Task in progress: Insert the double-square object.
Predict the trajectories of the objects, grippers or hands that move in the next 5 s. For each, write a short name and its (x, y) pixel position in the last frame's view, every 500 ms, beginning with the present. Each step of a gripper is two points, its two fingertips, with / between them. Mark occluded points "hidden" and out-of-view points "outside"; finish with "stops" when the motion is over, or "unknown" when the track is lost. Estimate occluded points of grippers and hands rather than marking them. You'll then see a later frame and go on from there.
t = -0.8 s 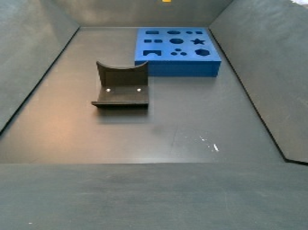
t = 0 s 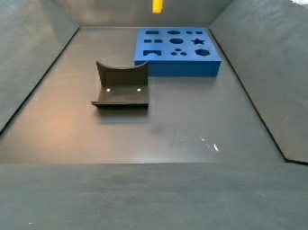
yellow double-square peg: (157, 3) (152, 5) (149, 7) (147, 9) (146, 10) (144, 12) (151, 12) (151, 15) (151, 19) (151, 26) (151, 30)
robot gripper: outside outside outside outside outside outside outside outside (150, 6)/(150, 4) (150, 15)/(150, 12) (151, 21)/(151, 17)

